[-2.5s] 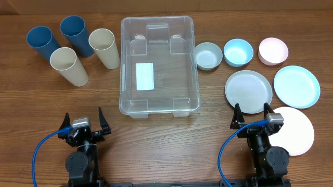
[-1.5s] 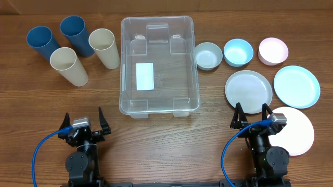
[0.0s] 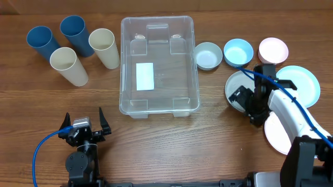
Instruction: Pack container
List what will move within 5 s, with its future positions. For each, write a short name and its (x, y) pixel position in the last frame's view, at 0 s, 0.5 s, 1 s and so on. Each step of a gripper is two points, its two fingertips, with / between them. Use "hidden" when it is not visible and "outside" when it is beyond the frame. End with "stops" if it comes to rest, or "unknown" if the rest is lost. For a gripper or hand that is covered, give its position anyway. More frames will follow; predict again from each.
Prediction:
clear plastic bin: (159, 65) (159, 65) (159, 65) (159, 65) (159, 65) (159, 65) (159, 65) (160, 70) stops
grey plate: (248, 92) (248, 92) (230, 95) (236, 81) (243, 46) (200, 55) (163, 76) (160, 90) stops
robot's right gripper: (232, 102)/(251, 120) (239, 106)/(244, 116) (243, 116)/(243, 116) (253, 96)/(253, 96) (266, 65)/(266, 65) (208, 53)/(208, 53) (186, 78)/(186, 78) (186, 94)/(186, 94) (177, 96)/(184, 96) (184, 60)/(208, 63) (298, 77)/(314, 99)

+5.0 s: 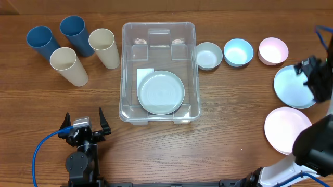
light blue plate: (297, 87) (297, 87) (297, 87) (294, 83) (262, 70) (231, 56) (199, 43) (170, 71) (166, 85) (163, 94) (163, 94)
robot's right gripper: (298, 77)/(314, 99) (304, 88)/(317, 111) (301, 94)/(313, 113) (306, 104)/(306, 104) (310, 100)/(310, 100) (328, 79)/(328, 79) (229, 48)/(229, 48) (191, 90)/(191, 90) (177, 89)/(189, 88) (185, 71)/(206, 70) (298, 97)/(318, 124)

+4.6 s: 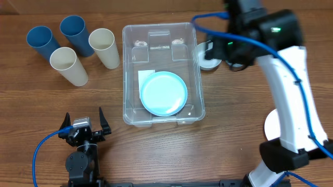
pale pink plate: (289, 131) (289, 131) (289, 131) (282, 111) (272, 81) (237, 66) (164, 86) (167, 94) (167, 94) (164, 94) (160, 94)
robot's right gripper: (209, 53)/(236, 56) (294, 119)/(307, 146) (299, 136)/(300, 162) (297, 149)/(297, 157) (290, 142)/(290, 142) (246, 68)/(246, 68) (188, 88)/(188, 88) (183, 92)/(191, 93) (212, 80)/(225, 82) (202, 96)/(213, 98) (230, 53)/(244, 63)

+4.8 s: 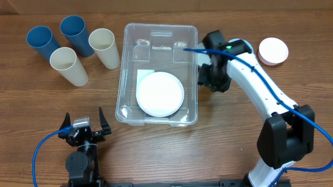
light blue bowl: (238, 52) (238, 52) (210, 49) (181, 46) (166, 46) (170, 54) (173, 59) hidden hidden hidden hidden
robot's right gripper: (203, 83)/(215, 87) (235, 56)/(247, 67) (241, 65)/(241, 66) (229, 31)/(229, 31) (182, 52)/(182, 52) (182, 50)/(189, 50) (167, 62)/(172, 61) (160, 76)/(164, 75) (164, 70)/(168, 69) (165, 66)/(169, 65) (162, 70)/(166, 69)

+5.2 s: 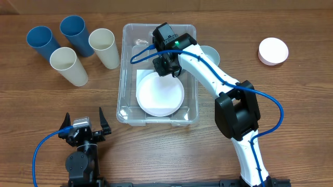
grey bowl: (207, 59) (207, 59) (207, 59) (207, 59) (206, 51) (197, 37) (171, 46) (174, 54) stops
pale pink bowl: (273, 51) (273, 51) (273, 51) (273, 51) (273, 51) (273, 51) (273, 51) (273, 51) (273, 51) (271, 52) (265, 51)
robot's right gripper: (161, 71)/(165, 69) (163, 69)/(167, 68) (181, 37)/(195, 37) (219, 55)/(231, 61) (224, 63)/(224, 63) (203, 44)/(203, 44) (187, 48)/(188, 48) (182, 49)/(195, 48) (280, 24)/(291, 37) (270, 60)/(278, 70) (271, 68)/(272, 68)

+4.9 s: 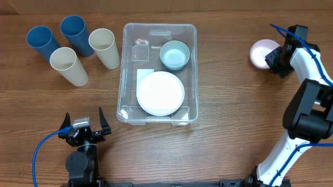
pale pink bowl: (265, 54) (247, 41) (174, 44) (174, 53) (175, 54) hidden hidden (175, 54) stops
robot's left gripper: (70, 114)/(99, 108) (70, 114)/(99, 108) (70, 114)/(99, 108) (70, 114)/(99, 108) (70, 114)/(99, 108) (70, 114)/(99, 108) (70, 114)/(99, 108) (70, 114)/(99, 108) (84, 108)/(113, 110) (78, 80)/(110, 82) (63, 69)/(93, 63)
robot's right gripper: (272, 67)/(272, 68) (276, 32)/(276, 32) (190, 51)/(190, 51) (178, 51)/(194, 52) (173, 59)/(174, 59) (164, 58)/(165, 58) (165, 61)/(165, 61) (251, 10)/(276, 28) (308, 16)/(326, 41) stops

